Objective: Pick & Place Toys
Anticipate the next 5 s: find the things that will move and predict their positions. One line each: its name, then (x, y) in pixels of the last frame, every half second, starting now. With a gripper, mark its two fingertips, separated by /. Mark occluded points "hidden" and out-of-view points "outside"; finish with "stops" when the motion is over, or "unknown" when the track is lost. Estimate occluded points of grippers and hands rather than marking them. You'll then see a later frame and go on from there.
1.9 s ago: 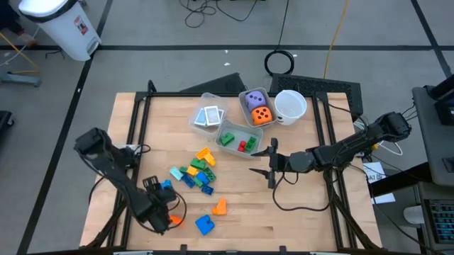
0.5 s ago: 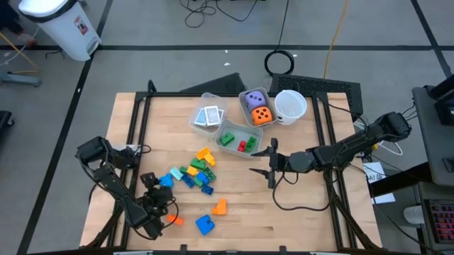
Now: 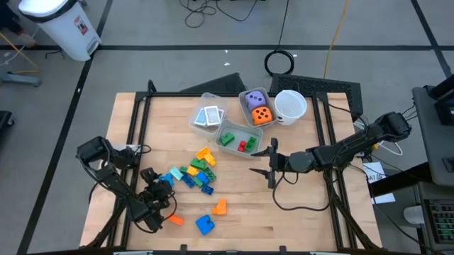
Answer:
bright blue block: (166, 181) (166, 180) (192, 178) (218, 177) (233, 176) (234, 175) (243, 160) (245, 138) (245, 144) (244, 148) (244, 148)
robot's left gripper: (159, 172)/(164, 182) (159, 176)/(160, 176) (185, 176)/(185, 177) (223, 176)/(223, 176) (233, 173)/(233, 174) (233, 173)/(234, 177) (215, 161)/(215, 166) (209, 148)/(209, 151) (208, 144)/(209, 147) (185, 155)/(190, 161) (180, 168)/(182, 178)
robot's right gripper: (249, 168)/(251, 156) (249, 168)/(251, 156) (246, 174)/(246, 162) (234, 187)/(232, 169) (229, 187)/(227, 171) (229, 181)/(229, 175) (238, 162)/(238, 157) (241, 140)/(243, 134) (240, 146)/(244, 134) (246, 166)/(247, 152) (248, 172)/(247, 157)

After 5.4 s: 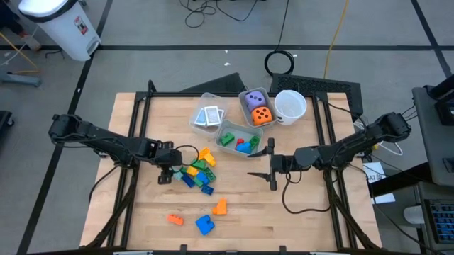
pale turquoise block: (176, 173) (178, 173) (179, 172) (181, 172) (182, 171) (182, 171) (191, 169) (205, 166) (219, 164) (222, 167) (224, 169)
small green block: (184, 170) hidden hidden hidden hidden (187, 162) stops
robot's left gripper: (176, 162)/(176, 173) (175, 170)/(175, 178) (175, 168)/(175, 178) (178, 167)/(175, 177) (178, 165)/(176, 175) (178, 167)/(178, 175) (178, 166)/(179, 173) (193, 161)/(194, 167) (219, 159)/(220, 166) (223, 163)/(225, 170) (224, 165)/(225, 172)
robot's right gripper: (248, 172)/(247, 157) (248, 172)/(247, 158) (248, 172)/(247, 158) (248, 172)/(247, 158) (248, 172)/(247, 158) (248, 172)/(247, 158) (248, 172)/(247, 158) (247, 172)/(247, 158) (235, 173)/(236, 158) (224, 177)/(224, 160) (223, 171)/(223, 163)

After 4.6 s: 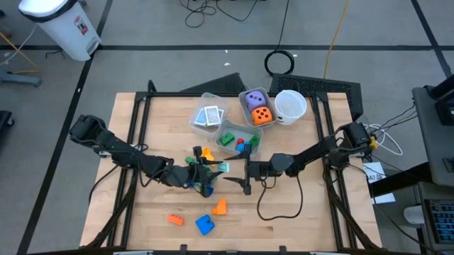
pale turquoise block: (223, 167) (224, 169) (235, 158) (248, 144) (255, 141) stops
long dark blue block: (188, 181) (188, 181) (188, 181) (188, 181) (188, 181) (188, 181) hidden hidden (189, 191) (190, 197) (192, 198)
robot's left gripper: (223, 163)/(225, 170) (224, 166)/(225, 174) (222, 161)/(225, 175) (222, 158)/(225, 171) (223, 158)/(226, 170) (220, 161)/(223, 173) (195, 179)/(197, 189) (188, 179)/(189, 190) (185, 189)/(188, 199) (191, 190)/(189, 202) (193, 190)/(190, 202)
robot's right gripper: (223, 177)/(224, 160) (223, 170)/(223, 165) (232, 162)/(232, 157) (248, 137)/(251, 132) (248, 140)/(252, 132) (244, 146)/(248, 133) (243, 149)/(247, 136) stops

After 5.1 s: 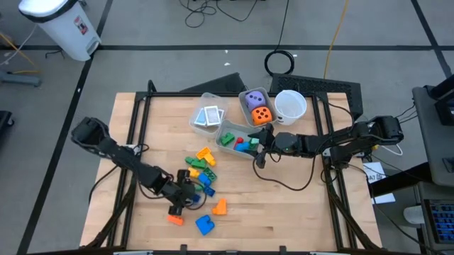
long dark blue block: (193, 198) (194, 196) (207, 182) (223, 161) (224, 163) (225, 164) (230, 160) (243, 135) stops
robot's left gripper: (193, 191)/(191, 202) (193, 190)/(193, 201) (208, 180)/(209, 187) (224, 158)/(225, 164) (224, 160)/(225, 167) (226, 162)/(226, 168) (226, 157)/(228, 170) (226, 155)/(228, 168) (225, 155)/(228, 168) (204, 152)/(207, 164) (199, 156)/(202, 167)
robot's right gripper: (243, 149)/(247, 137) (243, 149)/(247, 137) (241, 156)/(243, 142) (237, 168)/(237, 152) (224, 169)/(224, 154) (223, 167)/(223, 158) (227, 161)/(227, 155) (239, 136)/(241, 132) (237, 142)/(240, 133) (239, 154)/(241, 141) (241, 154)/(242, 142)

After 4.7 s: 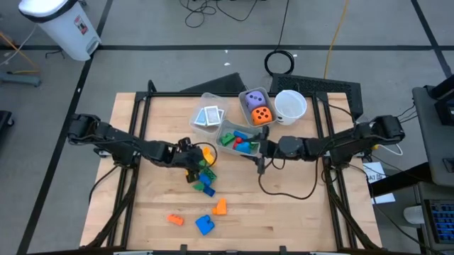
long yellow block: (210, 159) (210, 159) (211, 159) (216, 162) (221, 166) (226, 169) (227, 173) (228, 177) (230, 185) stops
yellow-orange block: (203, 153) (202, 151) (201, 149) (207, 154) (214, 159) (221, 164) (223, 166) stops
green studded block: (209, 174) (209, 174) (209, 174) (210, 174) (211, 175) (211, 175) (215, 180) (219, 184) stops
robot's left gripper: (200, 154)/(203, 165) (200, 156)/(203, 168) (201, 155)/(203, 165) (204, 160)/(204, 161) (211, 165)/(211, 165) (217, 168)/(217, 169) (218, 179)/(218, 179) (222, 181)/(222, 183) stops
robot's right gripper: (240, 154)/(242, 141) (241, 154)/(242, 142) (241, 154)/(242, 142) (241, 154)/(242, 142) (241, 154)/(242, 142) (240, 163)/(241, 151) (233, 173)/(233, 157) (236, 181)/(236, 166) (231, 188)/(231, 173) (236, 195)/(236, 180) (237, 194)/(238, 179)

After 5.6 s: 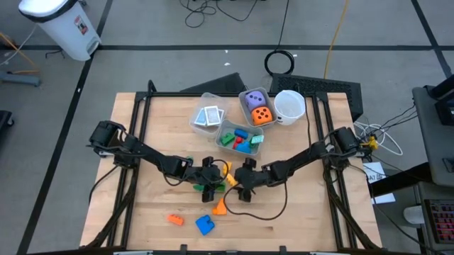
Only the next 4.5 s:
long yellow block: (231, 180) (231, 180) (233, 175) (234, 169) (235, 140) stops
robot's right gripper: (233, 188)/(235, 174) (230, 186)/(232, 175) (231, 180)/(233, 175) (235, 172)/(235, 169) (235, 143)/(236, 139) (234, 146)/(238, 137) (245, 171)/(247, 160) stops

